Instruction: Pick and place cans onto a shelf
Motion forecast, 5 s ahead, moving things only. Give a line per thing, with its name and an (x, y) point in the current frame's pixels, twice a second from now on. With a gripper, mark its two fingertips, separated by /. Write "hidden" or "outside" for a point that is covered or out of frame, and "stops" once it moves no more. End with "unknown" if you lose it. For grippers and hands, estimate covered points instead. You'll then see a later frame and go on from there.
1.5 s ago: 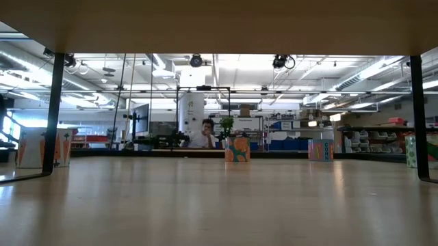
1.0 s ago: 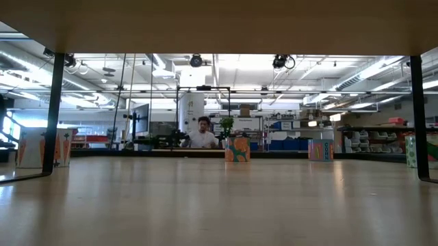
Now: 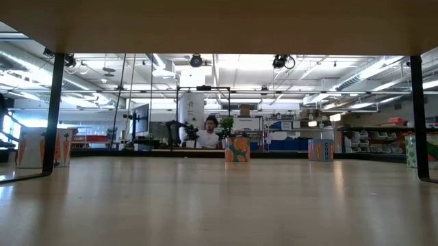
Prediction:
black robot gripper: outside outside outside outside outside outside outside outside outside (220, 103)/(236, 104) (225, 139)/(242, 137)

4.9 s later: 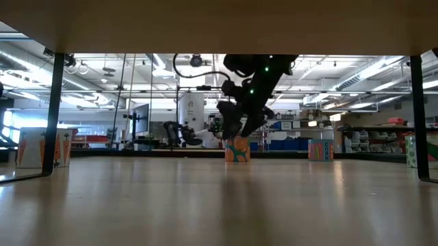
black robot gripper: (225, 139)/(242, 137) outside outside outside outside outside outside outside outside outside (383, 99)/(397, 103)

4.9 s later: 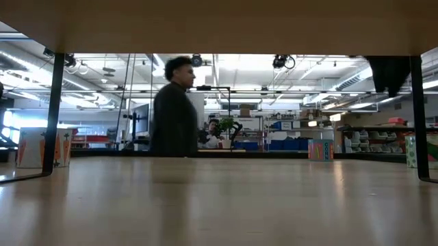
green and red peas can: (426, 152) (427, 152) (429, 152) (416, 141) (331, 85) hidden hidden hidden hidden hidden hidden
black robot gripper: (379, 94)/(392, 97) (397, 121)/(414, 125) (415, 148)/(437, 153) (408, 141)/(436, 152) (317, 85)/(344, 82) outside outside outside outside outside outside

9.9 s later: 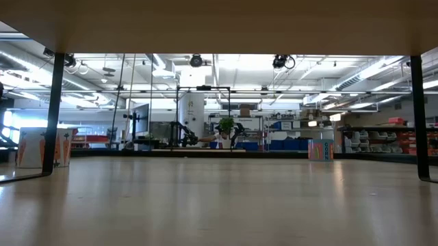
black robot gripper: outside outside outside outside outside outside outside outside (303, 120)/(332, 119) (303, 138)/(332, 136) (305, 152)/(331, 151)

